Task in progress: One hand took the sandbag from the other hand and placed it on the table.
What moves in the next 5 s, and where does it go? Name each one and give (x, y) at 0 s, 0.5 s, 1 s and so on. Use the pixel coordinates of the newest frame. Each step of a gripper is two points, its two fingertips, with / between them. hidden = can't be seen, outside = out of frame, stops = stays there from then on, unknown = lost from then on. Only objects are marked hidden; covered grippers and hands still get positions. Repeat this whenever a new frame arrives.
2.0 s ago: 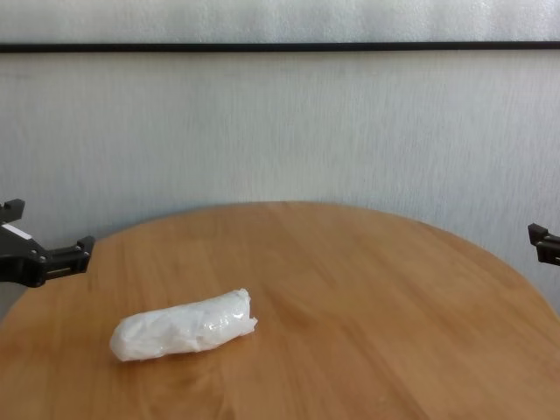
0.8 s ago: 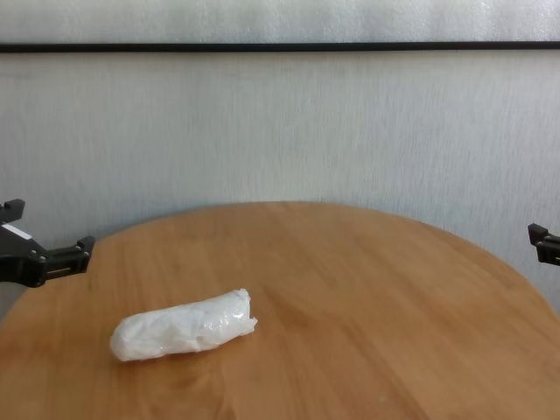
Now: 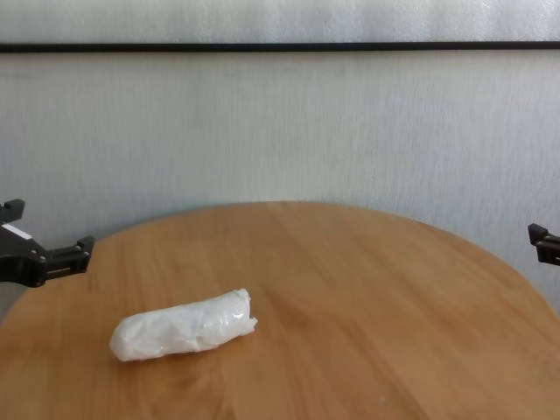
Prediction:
robot's left gripper: (24, 191)/(89, 225) (33, 195)/(93, 234) (71, 216)/(119, 266) (116, 250)/(148, 308) (138, 262)/(162, 320) (153, 269)/(175, 325) (161, 275)/(183, 328) (166, 283)/(191, 333) (169, 288)/(195, 337) (171, 290)/(193, 333) (174, 294)/(190, 325)

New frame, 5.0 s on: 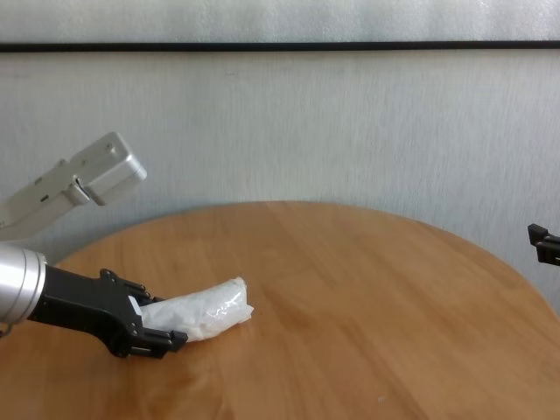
white plastic-wrapped sandbag: (186, 318) (186, 310) (213, 256) (239, 202) (268, 193) stops
robot's left gripper: (174, 294)/(190, 325) (176, 278)/(191, 301) (190, 218)/(207, 236) (222, 183)/(239, 199) (248, 178)/(265, 195) stops
robot's right gripper: (525, 231)/outside (525, 231)/outside (525, 231)/outside (525, 231)/outside (525, 231)/outside (503, 215)/outside (447, 185)/(504, 171) (403, 178)/(450, 191) (361, 175)/(402, 200) (330, 163)/(367, 194) (308, 153)/(341, 186)

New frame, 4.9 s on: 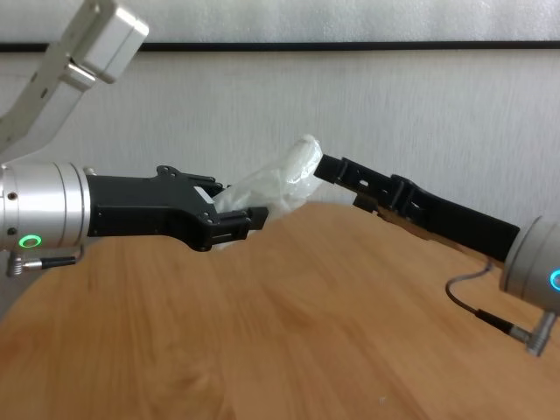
white plastic-wrapped sandbag: (269, 191) (269, 191) (269, 191) (268, 191) (268, 191) (268, 190) (269, 189) (269, 189) (269, 188) (278, 177) (329, 176)
robot's left gripper: (249, 179)/(266, 197) (249, 179)/(266, 197) (249, 179)/(266, 197) (249, 179)/(266, 197) (249, 179)/(266, 197) (249, 179)/(266, 197) (249, 179)/(266, 197) (249, 178)/(268, 198) (244, 173)/(274, 204) (239, 168)/(278, 209) (238, 167)/(278, 210)
robot's right gripper: (311, 155)/(346, 188) (295, 147)/(328, 181) (277, 146)/(310, 182) (261, 153)/(295, 188) (259, 157)/(290, 189) (264, 161)/(287, 184) (266, 162)/(286, 182) (267, 162)/(286, 182) (269, 158)/(288, 178) (280, 147)/(299, 168) (343, 151)/(364, 166)

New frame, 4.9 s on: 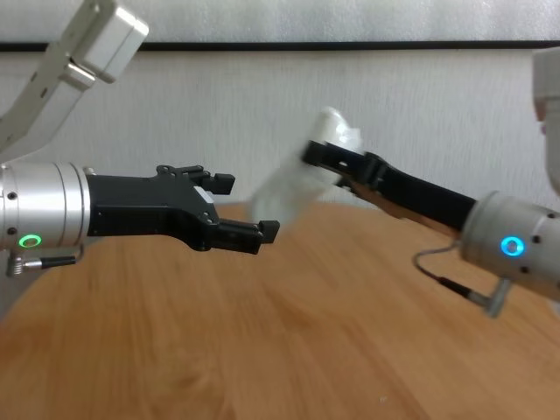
white plastic-wrapped sandbag: (304, 173) (428, 186) (463, 241) (458, 291) (433, 292) (434, 292) (416, 304) (408, 312) stops
robot's left gripper: (238, 167)/(278, 210) (238, 167)/(278, 210) (238, 167)/(278, 210) (238, 167)/(278, 210) (238, 167)/(278, 210) (238, 167)/(278, 210) (238, 167)/(278, 210) (238, 167)/(278, 210) (238, 168)/(278, 210) (237, 168)/(278, 211) (228, 160)/(270, 201)
robot's right gripper: (324, 149)/(345, 166) (417, 167)/(440, 175) (447, 224)/(472, 227) (435, 263)/(461, 264) (417, 268)/(444, 266) (414, 269)/(441, 266) (411, 268)/(446, 265) (400, 251)/(445, 245) (365, 194)/(413, 184) (328, 161)/(378, 150) (318, 157)/(369, 146)

